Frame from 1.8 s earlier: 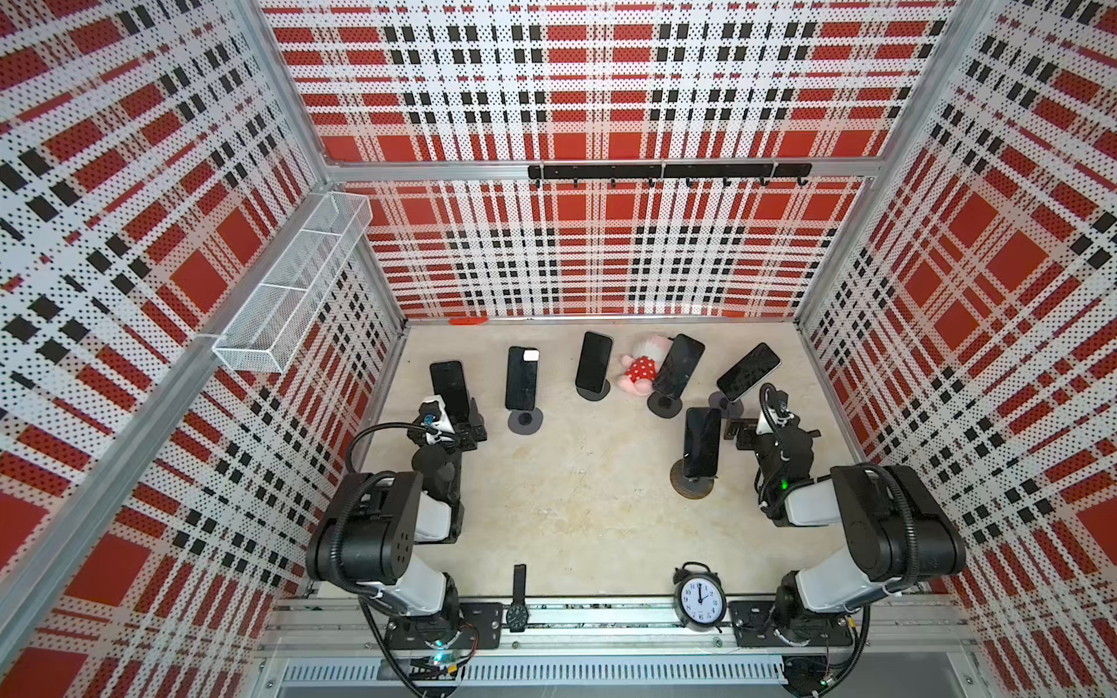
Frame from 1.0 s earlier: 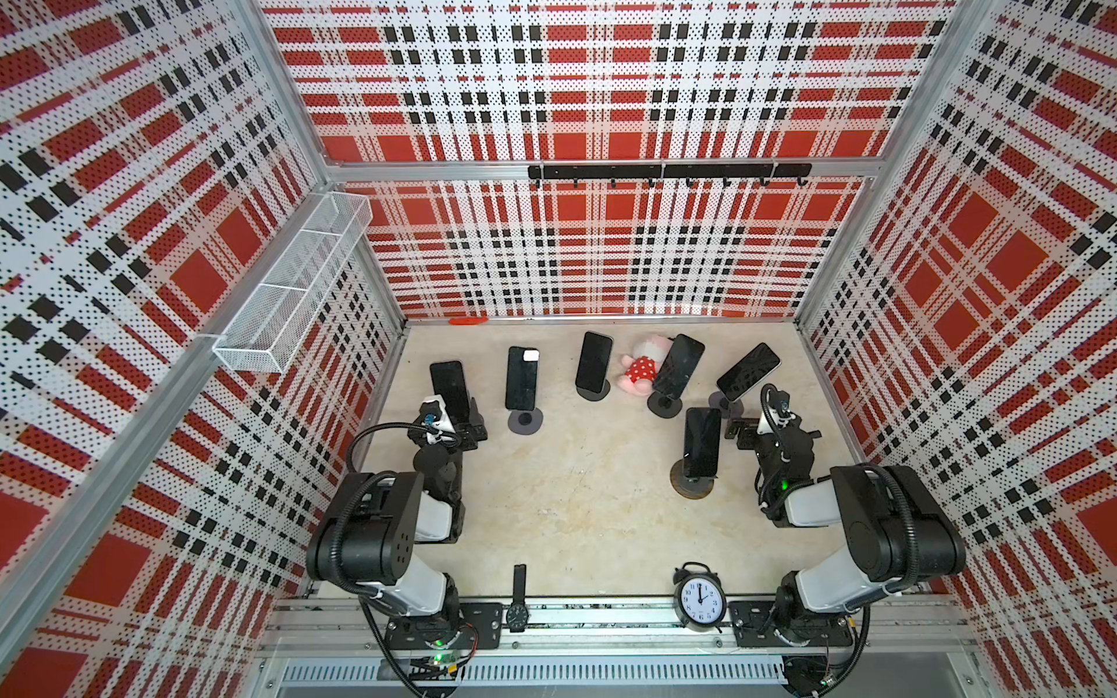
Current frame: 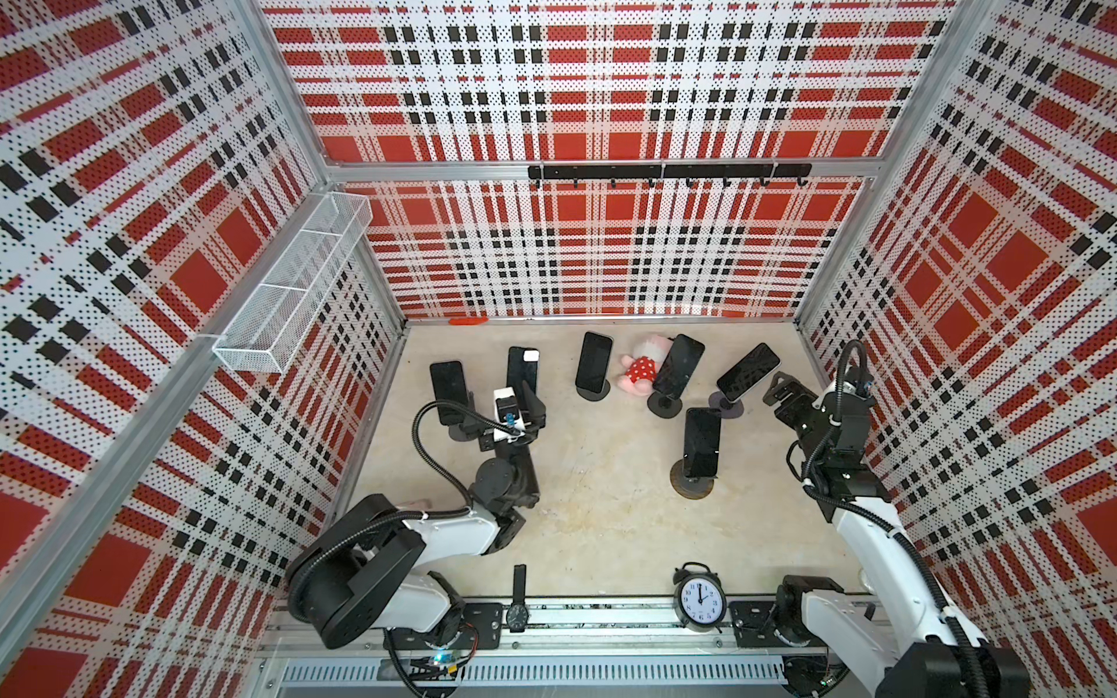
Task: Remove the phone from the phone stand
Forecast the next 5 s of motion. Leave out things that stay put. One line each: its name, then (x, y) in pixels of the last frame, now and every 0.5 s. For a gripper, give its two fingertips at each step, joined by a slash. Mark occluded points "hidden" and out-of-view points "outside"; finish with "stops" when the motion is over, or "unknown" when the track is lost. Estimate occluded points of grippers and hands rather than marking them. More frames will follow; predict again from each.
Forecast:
black phone: (702, 441) (702, 441) (702, 441) (702, 441) (702, 441) (702, 441) (702, 441) (702, 439) (701, 434) (695, 429) (686, 424)
robot's left gripper: (473, 393)/(524, 384) (526, 391)/(573, 388) (565, 367)/(614, 383) (596, 383)/(636, 406) (594, 385)/(633, 407) (609, 402)/(644, 425) (631, 422)/(665, 445) (653, 420)/(684, 442) (660, 416)/(690, 441) (665, 416)/(695, 443) (613, 396)/(646, 419)
robot's right gripper: (776, 374)/(813, 400) (731, 375)/(774, 391) (700, 397)/(747, 401) (688, 405)/(736, 404) (680, 411)/(727, 413) (682, 417)/(725, 419) (683, 420)/(718, 422) (685, 419)/(720, 420) (686, 412)/(720, 413) (684, 405)/(718, 407) (670, 403)/(702, 403)

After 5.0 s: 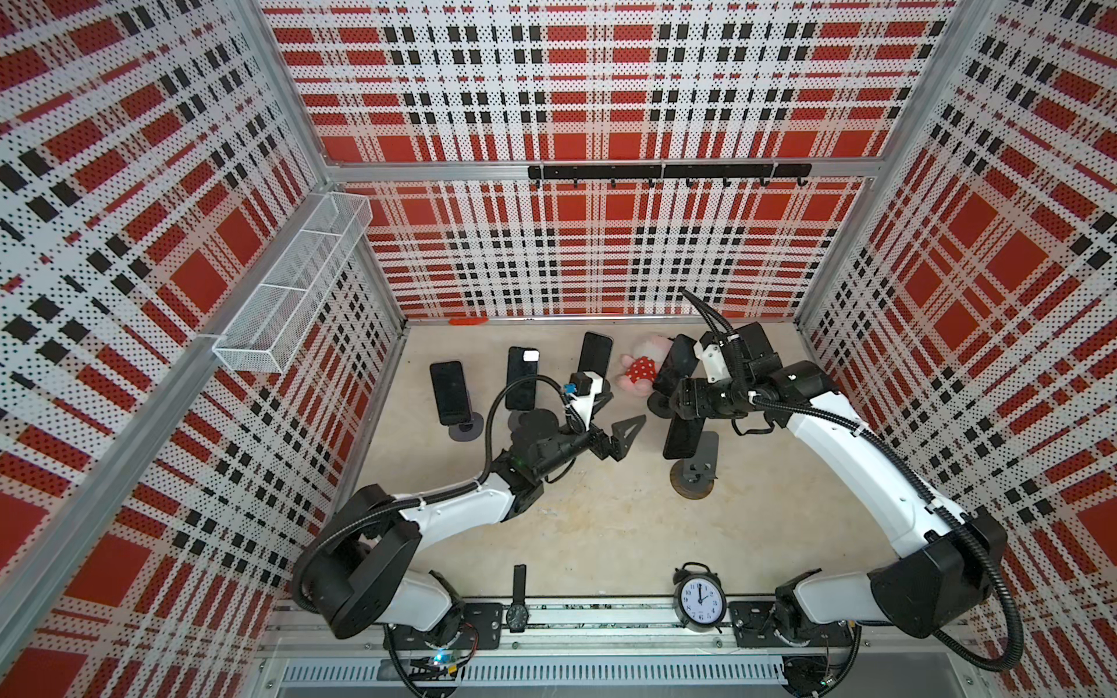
black phone: (686, 424) (649, 435) (623, 468) (609, 501) (616, 522) (623, 537) stops
robot's left gripper: (613, 396)/(646, 419) (523, 385)/(561, 389) (495, 398)/(533, 395) (485, 421)/(524, 417) (468, 427)/(509, 420) (462, 429)/(503, 421) (448, 427)/(489, 415) stops
robot's right gripper: (670, 403)/(702, 403) (630, 414)/(660, 406) (600, 453)/(627, 437) (585, 492)/(609, 470) (586, 518)/(610, 496) (594, 534)/(618, 509) stops

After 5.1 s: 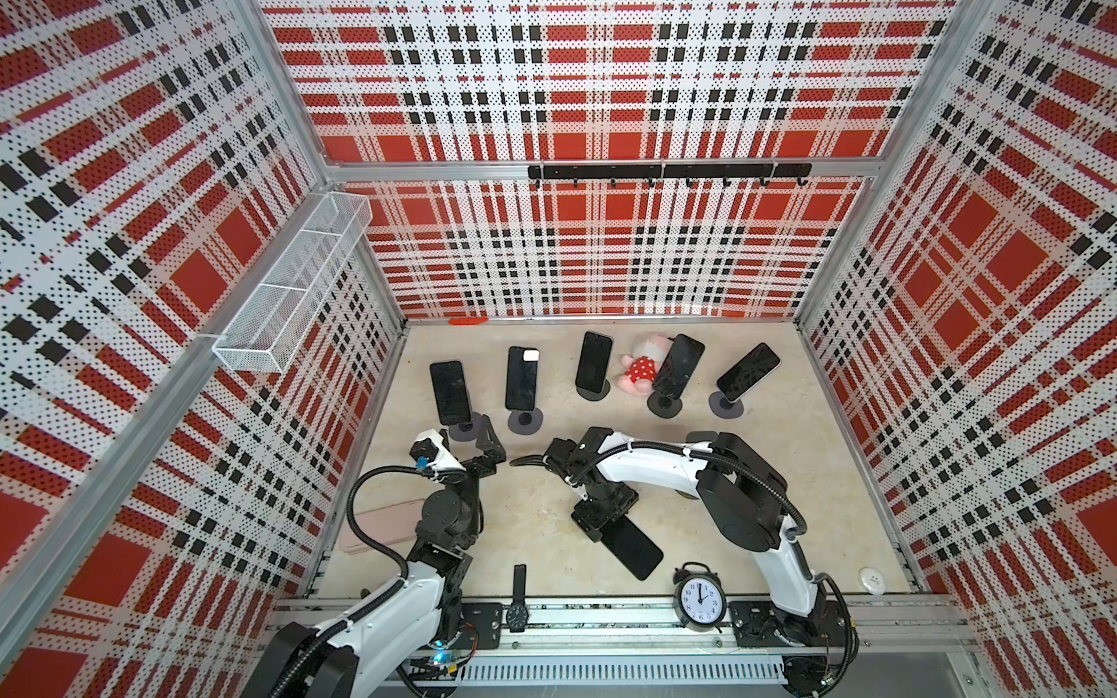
robot's left gripper: (444, 431)/(486, 417) (443, 432)/(484, 417) (436, 429)/(476, 412) (448, 376)/(489, 352) (437, 350)/(484, 339) (426, 353)/(472, 347) (421, 363)/(465, 358) (425, 365)/(468, 360) (431, 370)/(471, 365) stops
robot's right gripper: (595, 539)/(622, 513) (579, 520)/(610, 494) (589, 444)/(626, 425) (598, 430)/(638, 410) (606, 436)/(646, 418) stops

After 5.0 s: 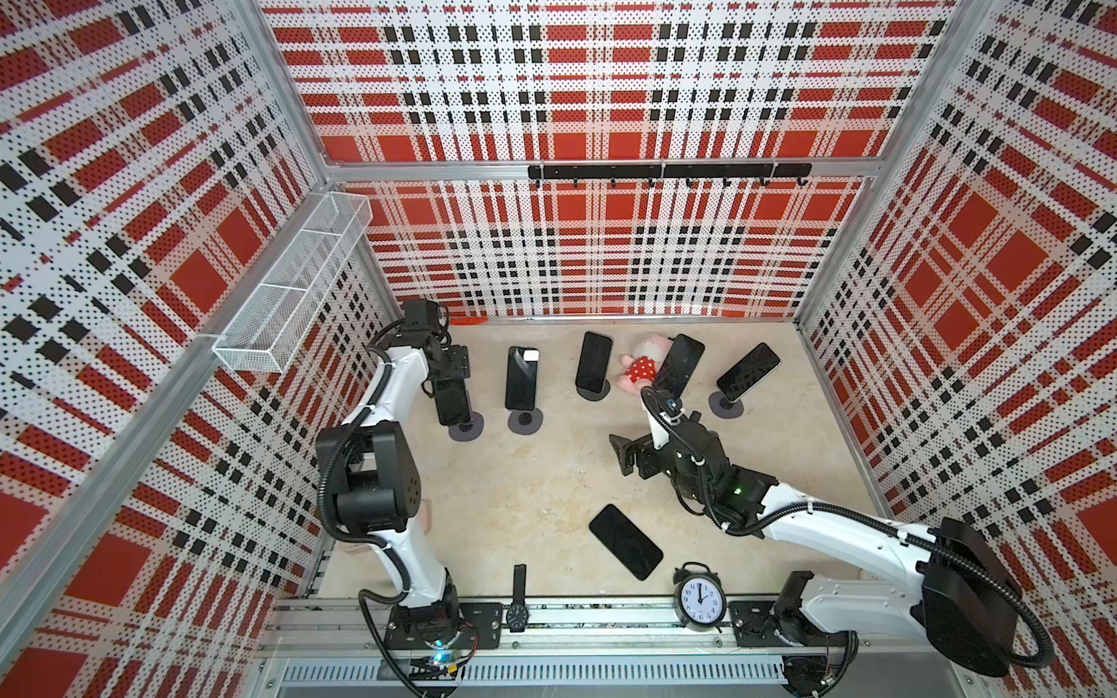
black phone: (450, 393) (446, 384) (445, 382) (456, 386) (471, 391) (503, 426) (534, 455) (544, 484) (549, 500) stops
robot's left gripper: (433, 372)/(465, 367) (427, 365)/(461, 360) (426, 365)/(460, 360) (433, 369)/(467, 364) (455, 373)/(489, 371) (490, 404)/(523, 407) (524, 430)/(556, 439) (547, 455)/(576, 469) (553, 471)/(581, 487) stops

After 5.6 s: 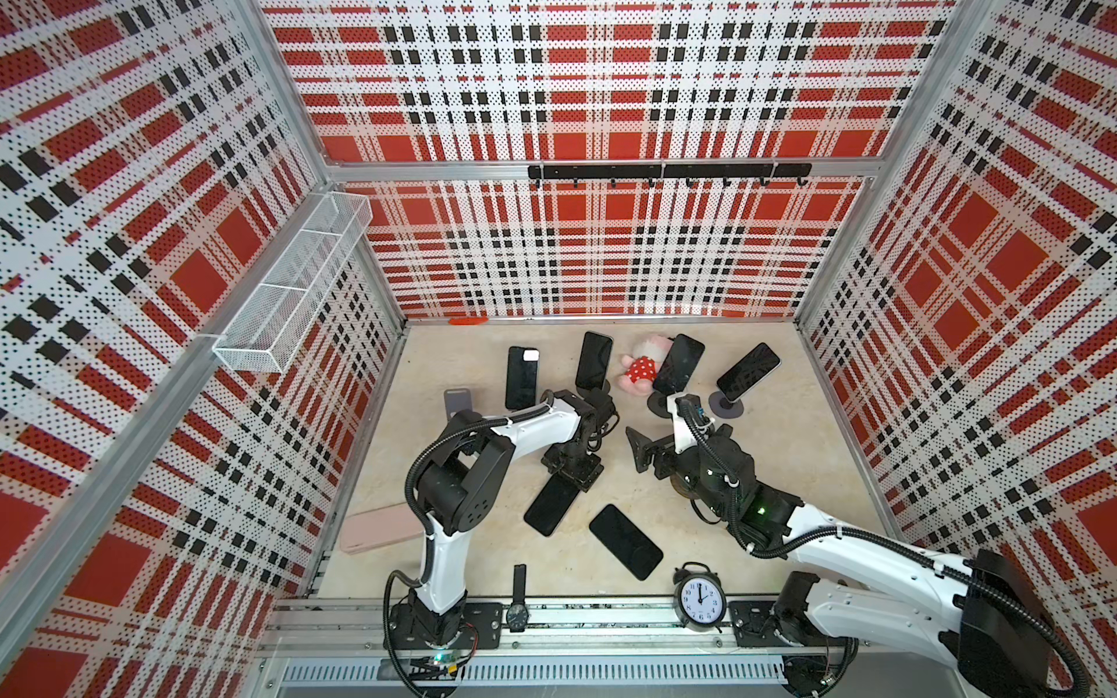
robot's left gripper: (561, 474)/(588, 491) (561, 474)/(588, 491) (562, 473)/(589, 491) (562, 473)/(590, 491) (562, 473)/(590, 491) (562, 473)/(591, 490) (564, 468)/(593, 485) (555, 413)/(596, 428) (521, 364)/(567, 367) (489, 342)/(533, 336) (506, 334)/(548, 336)
robot's right gripper: (628, 429)/(670, 414) (628, 430)/(670, 414) (628, 430)/(670, 414) (627, 430)/(669, 414) (630, 431)/(672, 416) (631, 431)/(674, 416) (631, 430)/(674, 416) (633, 429)/(676, 416) (639, 401)/(687, 394) stops

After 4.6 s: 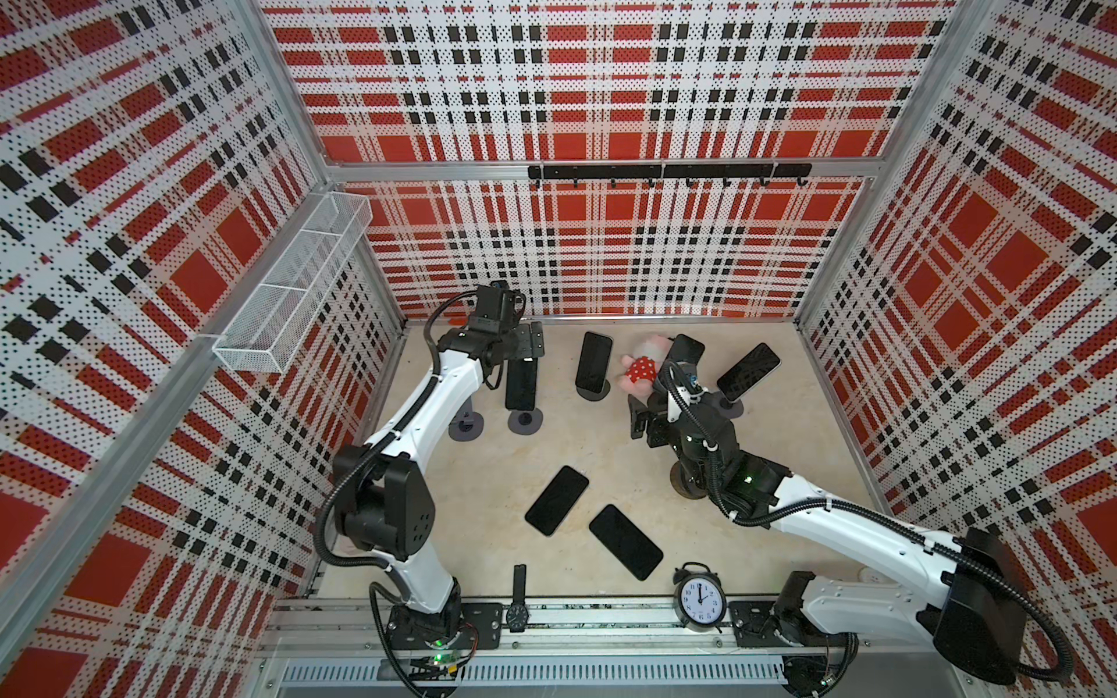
black phone: (522, 379) (522, 379) (522, 379) (522, 379) (522, 379) (522, 379) (522, 379) (525, 379) (527, 380) (543, 392) (587, 426)
robot's left gripper: (495, 341)/(538, 337) (506, 338)/(547, 340) (498, 347)/(538, 347) (502, 347)/(543, 347) (507, 354)/(546, 355) (512, 358)/(543, 360) (513, 358)/(543, 360) (513, 358)/(543, 360) (512, 353)/(543, 354) (540, 362)/(570, 367) (583, 400)/(612, 410)

